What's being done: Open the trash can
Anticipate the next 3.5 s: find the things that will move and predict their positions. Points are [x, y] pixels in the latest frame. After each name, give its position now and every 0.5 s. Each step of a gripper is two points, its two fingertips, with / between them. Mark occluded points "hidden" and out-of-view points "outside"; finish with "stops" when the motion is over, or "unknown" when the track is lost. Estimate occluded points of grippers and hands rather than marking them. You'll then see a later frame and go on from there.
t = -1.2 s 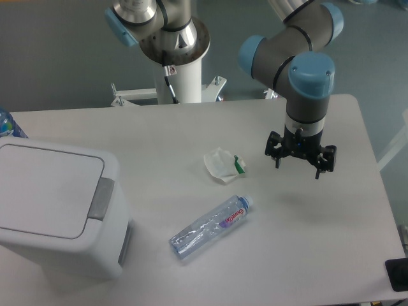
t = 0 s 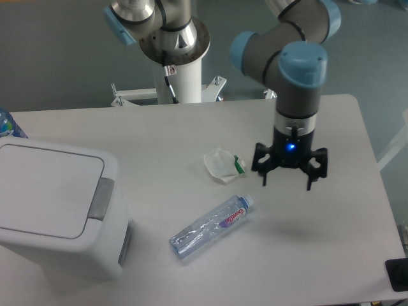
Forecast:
gripper: [317, 180]/[277, 177] [266, 208]/[221, 209] [201, 198]/[150, 192] [160, 200]/[109, 192] [161, 207]/[111, 200] [167, 213]/[118, 209] [166, 212]/[116, 207] [252, 204]/[204, 205]

